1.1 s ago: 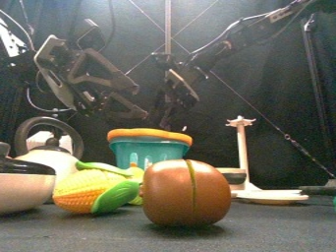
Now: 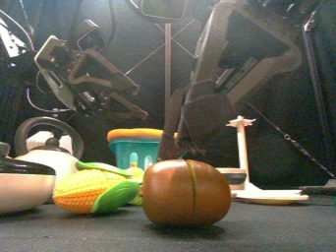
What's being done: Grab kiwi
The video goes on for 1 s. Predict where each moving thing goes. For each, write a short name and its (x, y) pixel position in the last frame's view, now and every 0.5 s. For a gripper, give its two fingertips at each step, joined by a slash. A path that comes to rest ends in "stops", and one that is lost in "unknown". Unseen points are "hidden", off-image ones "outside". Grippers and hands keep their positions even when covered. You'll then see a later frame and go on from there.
brown toy kiwi: (186, 193) (194, 194) (192, 194)
right gripper: (190, 152)/(164, 164) (216, 218)/(188, 194) (209, 219)/(189, 196)

